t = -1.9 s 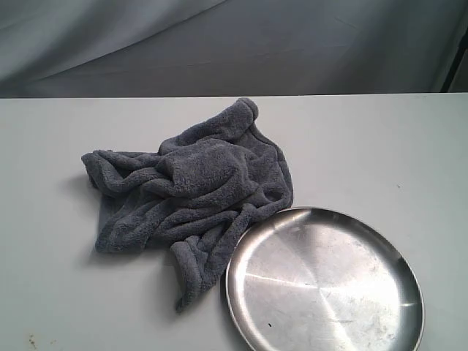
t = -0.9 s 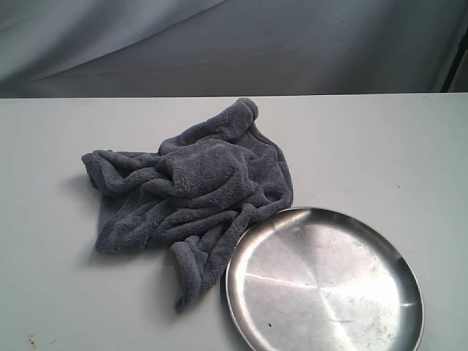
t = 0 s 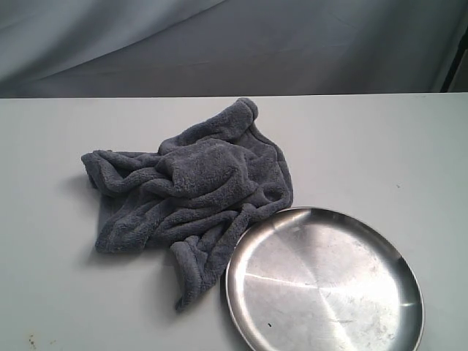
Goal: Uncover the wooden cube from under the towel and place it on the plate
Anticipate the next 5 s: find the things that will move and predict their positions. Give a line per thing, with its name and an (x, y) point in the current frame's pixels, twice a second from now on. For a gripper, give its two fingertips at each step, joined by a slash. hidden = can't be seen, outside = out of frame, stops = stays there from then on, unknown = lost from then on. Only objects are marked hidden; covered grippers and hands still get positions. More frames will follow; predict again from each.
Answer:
robot's left gripper: outside outside (5, 176)/(5, 176) (133, 166)/(133, 166) (206, 140)/(207, 140) (302, 166)/(303, 166) (284, 177)/(313, 191) (279, 177)/(307, 192) (275, 193)/(297, 205) (290, 172)/(291, 173) (286, 138)/(288, 139)

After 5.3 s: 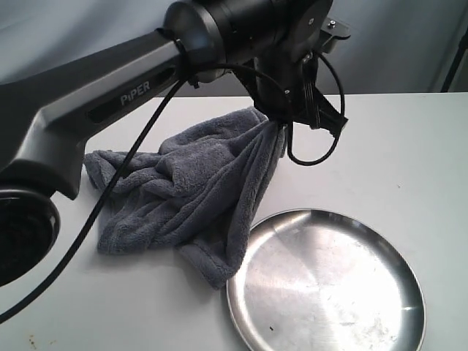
gray towel: (187, 192) (181, 195) (176, 189) (167, 188) (152, 189) (141, 191) (143, 194) (143, 194) (142, 196) (143, 194) (145, 189)
wooden cube: hidden hidden (205, 187) (199, 186) (186, 183) (173, 181) stops
robot's left gripper: (283, 123)/(285, 125) (242, 125)/(244, 126) (194, 112)/(196, 113) (157, 137)/(159, 138) (107, 144)/(109, 145) (63, 153)/(99, 166) (70, 123)/(135, 133) (148, 155)/(206, 169) (158, 194)/(211, 210) (164, 200)/(191, 209) (173, 192)/(180, 194)

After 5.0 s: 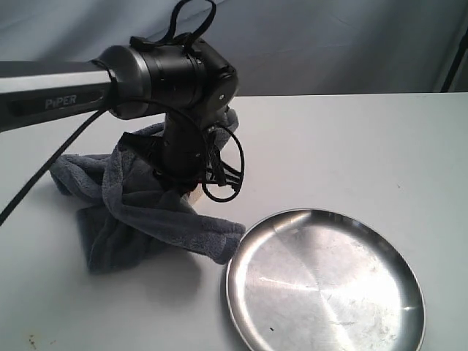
gray towel: (145, 189) (146, 183) (132, 167) (107, 151) (99, 174) (100, 181) (101, 186) stops
robot's left gripper: (173, 192)/(180, 194) (168, 147)/(176, 150) (116, 116)/(124, 118) (41, 106)/(50, 107) (23, 153)/(32, 155) (20, 187)/(46, 194) (0, 175)/(61, 191) (42, 162)/(99, 169) (158, 124)/(205, 146) (151, 130)/(202, 157) (151, 142)/(202, 168)

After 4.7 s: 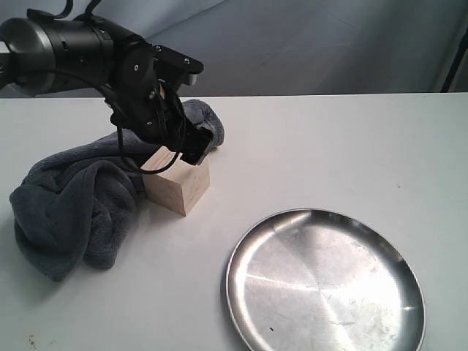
wooden cube: (175, 178) (175, 178) (175, 178) (175, 178) (175, 178) (177, 178) (179, 172) (179, 159) (208, 167) (248, 191) (282, 218)
robot's left gripper: (150, 133)/(201, 160) (152, 146)/(202, 172) (154, 165)/(202, 191) (156, 167)/(205, 191) (153, 185)/(201, 209) (155, 183)/(203, 208) (159, 183)/(200, 202) (157, 159)/(199, 178) (188, 167)/(227, 193) (225, 187)/(263, 223) (259, 210)/(297, 255)

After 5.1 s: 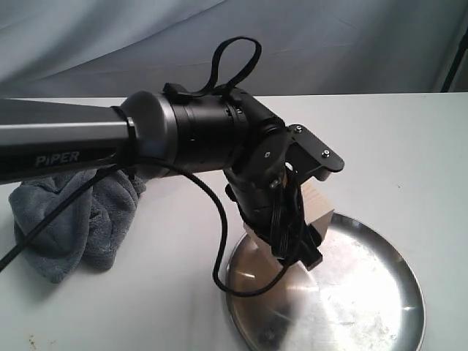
wooden cube: (289, 223) (306, 246) (322, 268) (322, 268) (322, 268) (321, 275) stops
robot's left gripper: (263, 213)/(300, 259) (297, 248)/(333, 303) (298, 256)/(331, 311) (298, 256)/(331, 311) (298, 256)/(331, 311) (297, 251)/(335, 315) (299, 243)/(340, 312) (307, 218)/(353, 289) (305, 221)/(350, 291) (301, 217)/(345, 287) (299, 228)/(303, 233)

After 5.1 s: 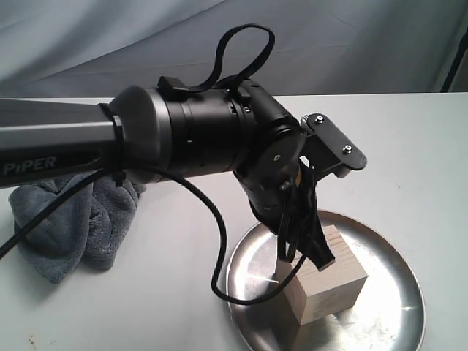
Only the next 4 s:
robot's left gripper: (294, 226)/(295, 227) (188, 149)/(189, 149) (34, 128)/(34, 128) outside outside outside outside outside outside

